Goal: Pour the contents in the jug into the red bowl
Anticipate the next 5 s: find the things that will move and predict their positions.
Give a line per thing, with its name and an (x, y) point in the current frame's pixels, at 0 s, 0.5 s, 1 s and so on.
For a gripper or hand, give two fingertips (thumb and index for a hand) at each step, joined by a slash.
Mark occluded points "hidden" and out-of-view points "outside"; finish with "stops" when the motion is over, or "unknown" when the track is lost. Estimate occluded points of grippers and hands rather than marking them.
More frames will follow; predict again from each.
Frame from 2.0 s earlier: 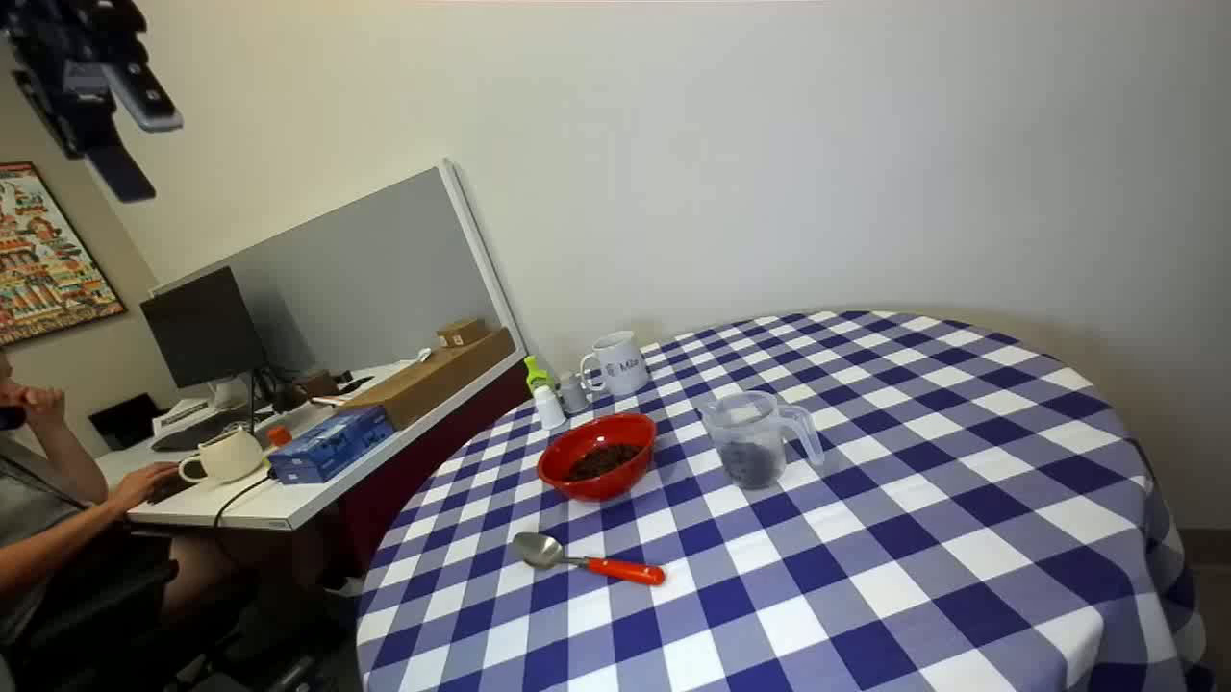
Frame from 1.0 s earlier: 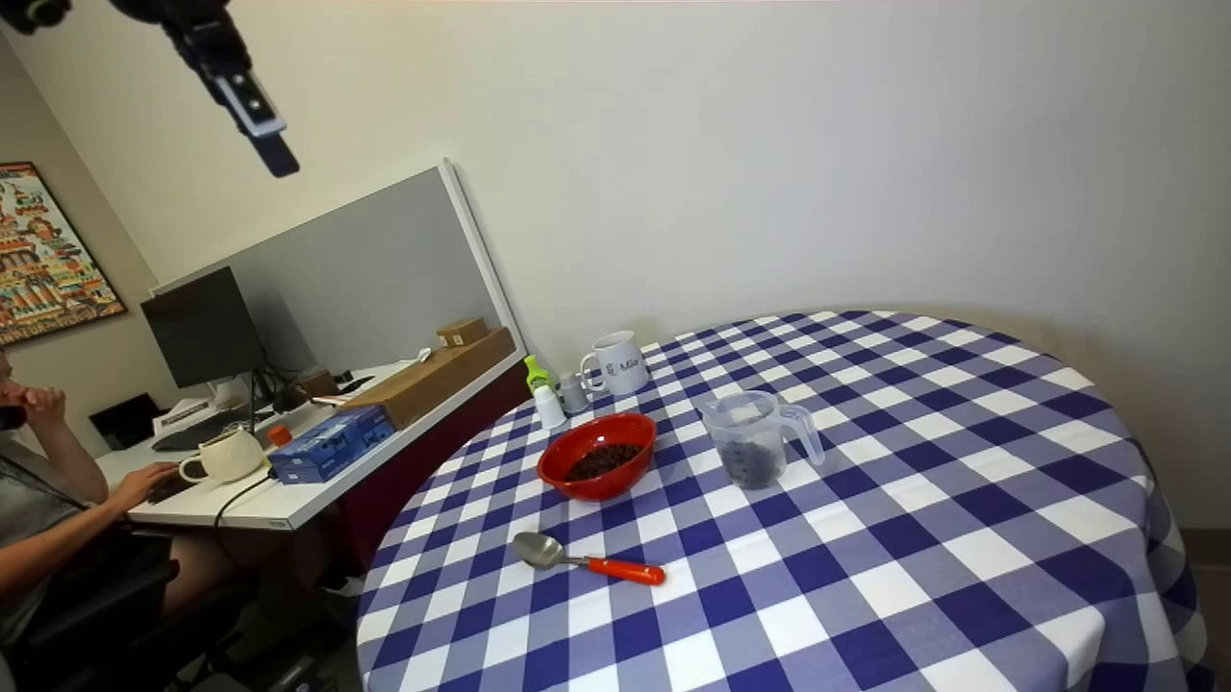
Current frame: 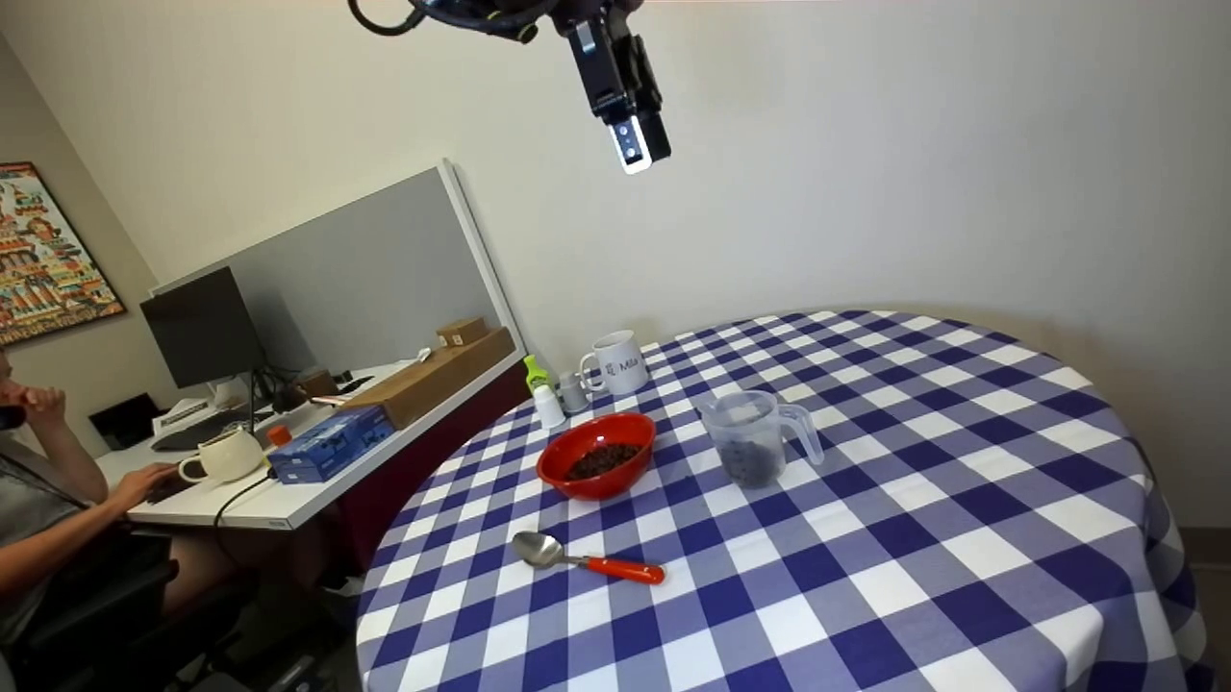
clear plastic measuring jug: (754, 438) (754, 438) (754, 438) (754, 438) (754, 438) (754, 438) (754, 436) (754, 432) (754, 428) (754, 421) (724, 373)
small dark food pieces: (750, 463) (750, 463) (750, 463) (750, 463) (750, 463) (750, 463) (750, 461) (749, 457) (748, 453) (749, 446) (724, 400)
human hand on the left: (25, 396)/(33, 390) (22, 398)/(25, 390) (20, 400)/(16, 390) (9, 401)/(8, 389) stops
gripper: (647, 172)/(667, 161) (709, 241)/(750, 208) (756, 313)/(816, 267) (756, 350)/(832, 308) (743, 360)/(821, 325) (739, 364)/(804, 329) (754, 389)/(813, 354) (765, 418)/(820, 384) (777, 425)/(806, 404) (788, 419)/(801, 409) (764, 354)/(772, 344)

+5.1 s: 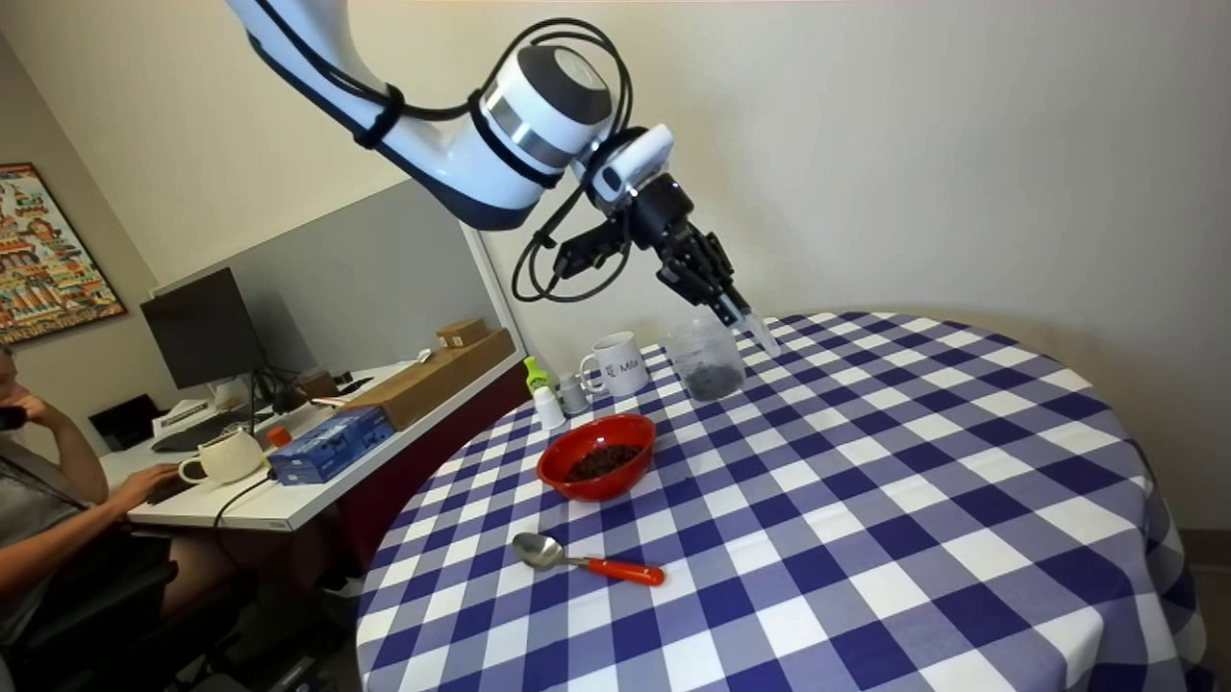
clear plastic measuring jug: (712, 356) (670, 303) (627, 304) (608, 306) (617, 290) (608, 272) (598, 253) (591, 243) (586, 237) (581, 231) (579, 229)
small dark food pieces: (714, 383) (683, 332) (648, 325) (634, 325) (644, 304) (631, 285) (619, 267) (611, 255) (607, 247) stops
gripper: (743, 327)/(749, 318) (679, 265)/(682, 256) (618, 259)/(620, 250) (586, 261)/(587, 255) (590, 245)/(589, 241) (582, 229)/(580, 227) (554, 207)/(552, 207) (547, 207)/(545, 207) (540, 203)/(537, 205) (535, 199)/(533, 201) (531, 198)/(528, 201)

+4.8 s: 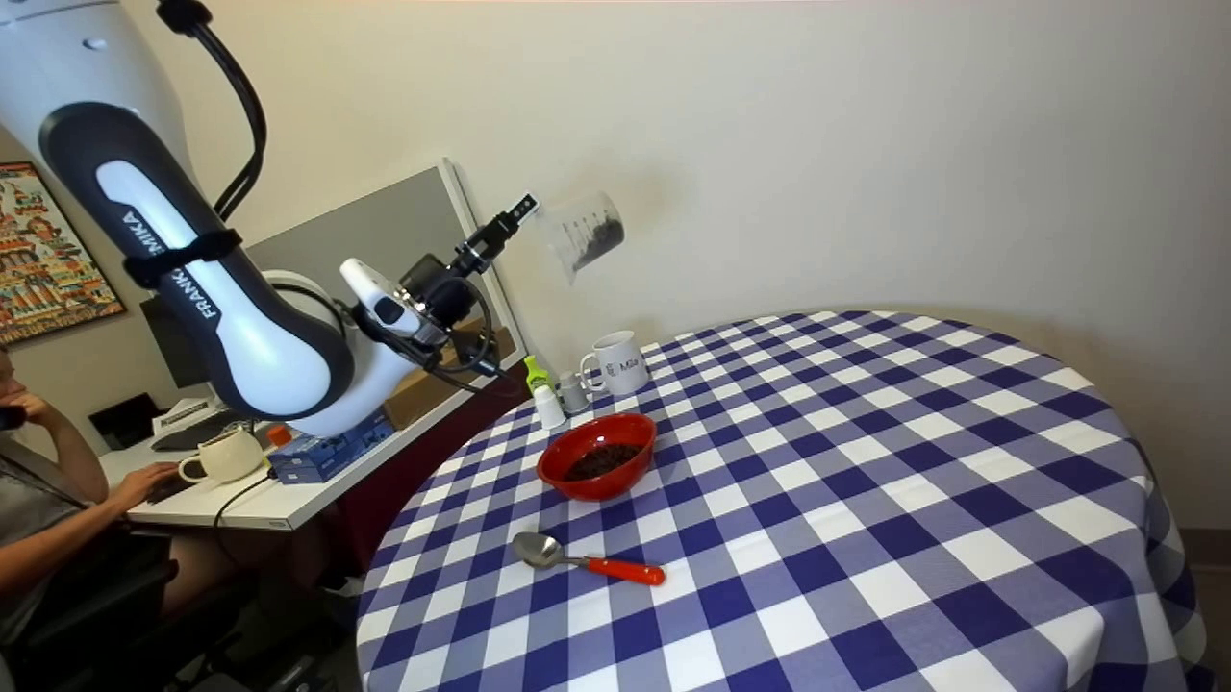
clear plastic measuring jug: (579, 229) (579, 229) (580, 231) (578, 230) (577, 227) (572, 223) (566, 219) (562, 215) (560, 212) (560, 207) (583, 209)
small dark food pieces: (600, 242) (600, 242) (603, 244) (598, 248) (593, 253) (587, 258) (577, 278) (582, 342) (596, 432) (602, 459) (602, 459)
gripper: (532, 198)/(530, 200) (530, 200)/(527, 203) (529, 204)/(527, 208) (526, 206)/(524, 210) (524, 205)/(522, 209) (520, 201)/(518, 206) (512, 197)/(510, 202) (508, 197)/(505, 202) (506, 194)/(504, 200) (505, 191)/(503, 196) (524, 189)/(523, 194)

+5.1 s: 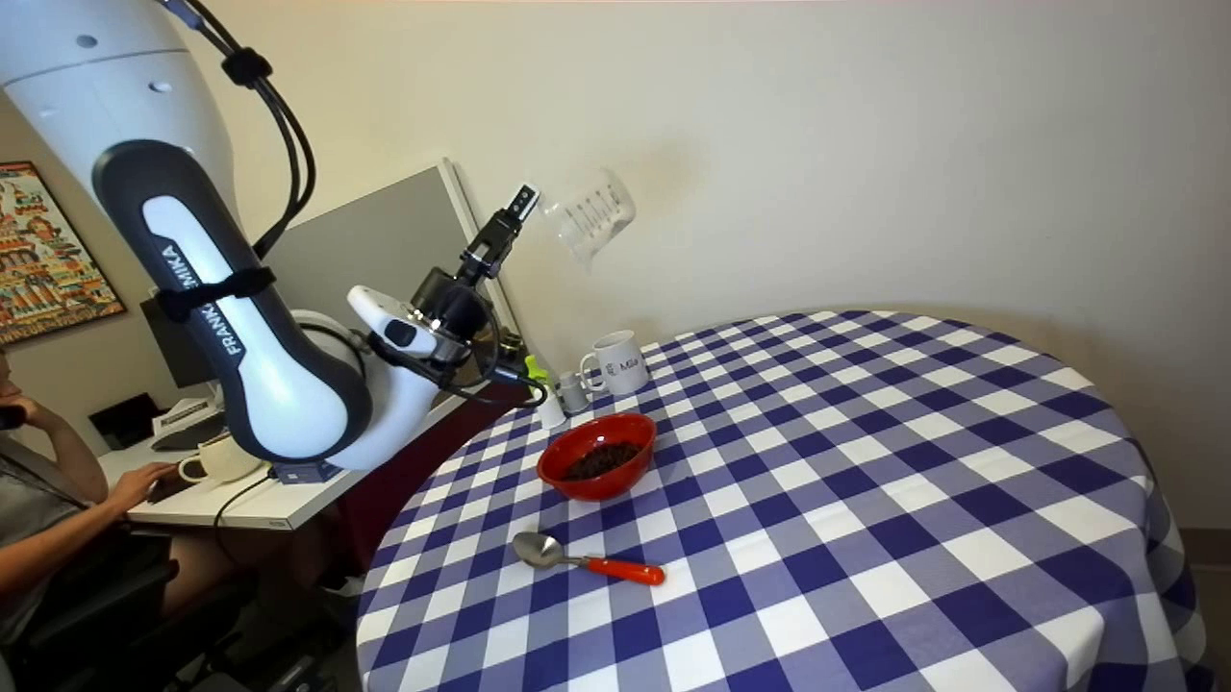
clear plastic measuring jug: (587, 210) (623, 226) (652, 236) (694, 227) (715, 287) (701, 363) (720, 380) (759, 398) (786, 432) (800, 463) (800, 463)
gripper: (529, 188)/(529, 192) (575, 188)/(577, 187) (613, 211)/(618, 205) (683, 161)/(691, 153) (723, 232)/(740, 221) (710, 338)/(734, 328) (723, 384)/(747, 376) (774, 402)/(799, 393) (800, 442)/(826, 432) (811, 471)/(845, 458) (746, 381)/(825, 347)

